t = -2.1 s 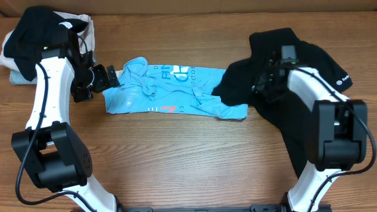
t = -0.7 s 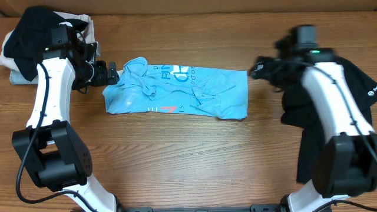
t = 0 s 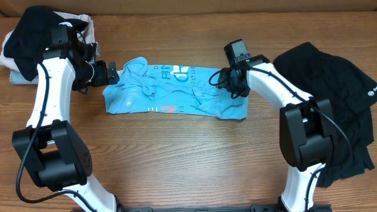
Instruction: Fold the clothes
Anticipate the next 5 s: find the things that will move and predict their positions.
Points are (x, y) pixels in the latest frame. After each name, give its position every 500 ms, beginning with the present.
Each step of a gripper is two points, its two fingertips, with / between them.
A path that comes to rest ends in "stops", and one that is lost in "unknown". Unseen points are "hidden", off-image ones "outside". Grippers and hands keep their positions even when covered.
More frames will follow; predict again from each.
robot's left gripper: (93, 84)/(119, 79) (93, 84)/(119, 79) (93, 84)/(119, 79) (93, 84)/(119, 79) (93, 84)/(119, 79) (93, 84)/(119, 79) (93, 84)/(119, 79) (93, 84)/(119, 79) (94, 86)/(120, 80) (108, 84)/(130, 82) (120, 79)/(140, 82)
robot's right gripper: (221, 86)/(237, 91) (226, 85)/(229, 86) (218, 77)/(218, 77) (185, 80)/(203, 83) (196, 98)/(213, 99) (196, 115)/(203, 115) (187, 95)/(187, 95) (172, 99)/(172, 99) (170, 98)/(192, 96) (216, 83)/(241, 85) (217, 83)/(242, 85)

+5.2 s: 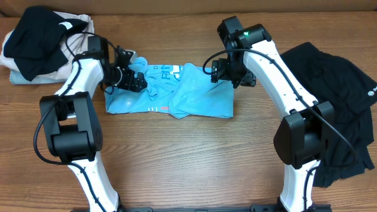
light blue printed T-shirt: (170, 90) (170, 90) (148, 86) (159, 86) (167, 86) (167, 86) (167, 86) (167, 86) (176, 89) (179, 91) (180, 91)
robot's left gripper: (127, 81)/(146, 84) (131, 85)/(132, 85) (106, 72)/(107, 72) (129, 66)/(130, 66) (183, 62)/(208, 71) (155, 67)/(182, 67) (124, 68)/(152, 64) stops
robot's right gripper: (217, 83)/(242, 85) (219, 83)/(240, 84) (219, 82)/(239, 83) (221, 77)/(242, 80) (246, 67)/(268, 74) (231, 67)/(252, 72) (172, 86)/(191, 83) (175, 99)/(178, 97) (201, 100)/(202, 100) (201, 113)/(214, 113) (188, 71)/(205, 67)

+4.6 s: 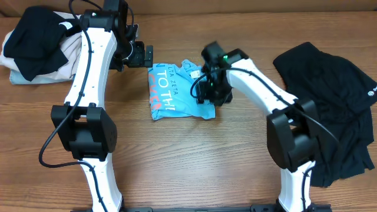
light blue printed T-shirt: (180, 91) (180, 91) (180, 90) (184, 89) (186, 87) (189, 86) (172, 89) (163, 91) (162, 91) (162, 91) (156, 89)
robot's left gripper: (124, 68)/(152, 66) (122, 68)/(150, 66) (122, 68)/(150, 66) (122, 68)/(150, 66) (130, 75)/(157, 73) (156, 92)/(182, 96) (127, 91)/(153, 95) (144, 73)/(169, 84) (171, 89)/(191, 106) (168, 95)/(186, 112) (165, 95)/(170, 99)
robot's right gripper: (198, 104)/(214, 103) (188, 71)/(204, 67) (185, 79)/(190, 77) (207, 68)/(210, 68) (213, 73)/(236, 76) (242, 59)/(268, 65) stops

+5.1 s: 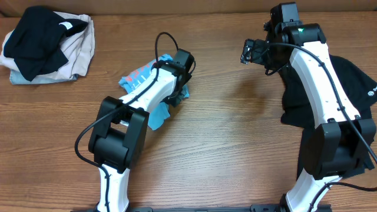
light blue printed T-shirt: (154, 88) (132, 64) (101, 43) (31, 39) (9, 41) (10, 37) (35, 30) (43, 30) (48, 31) (55, 38) (51, 45)
robot's left gripper: (164, 95)/(165, 95) (142, 77)/(144, 77) (89, 33)/(91, 33) (14, 30)/(17, 29) outside outside (38, 22)/(69, 21) (58, 26)/(89, 24) outside (41, 47)/(66, 38) (36, 69)/(56, 53)
robot's right gripper: (242, 60)/(269, 66) (242, 61)/(269, 67) (242, 61)/(269, 67) (242, 62)/(269, 68) (242, 65)/(270, 71) (242, 63)/(269, 70) (242, 64)/(269, 70) (242, 65)/(270, 72) (243, 68)/(270, 75) stops

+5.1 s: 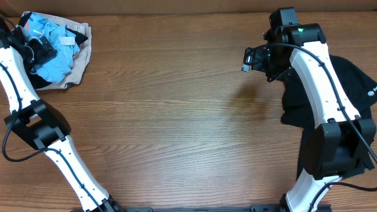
robot's left gripper: (36, 68)/(56, 53) (27, 48)/(53, 34) (13, 12)/(54, 1) (17, 14)/(57, 3) stops
robot's right gripper: (243, 70)/(270, 77) (252, 48)/(282, 54) (271, 39)/(311, 44) (286, 62)/(327, 61) (290, 54)/(333, 54) (279, 92)/(315, 88) (264, 111)/(294, 108) (265, 116)/(294, 114) (266, 116)/(295, 112) (263, 121)/(291, 119) (263, 121)/(291, 119)

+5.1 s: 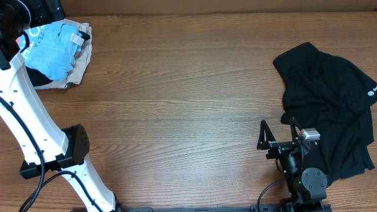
robot's left gripper: (17, 14)/(57, 3) (17, 15)/(57, 4) (48, 95)/(86, 83) (63, 135)/(100, 125) (90, 117)/(123, 116) (94, 120)/(126, 120) (97, 126)/(127, 124) stops

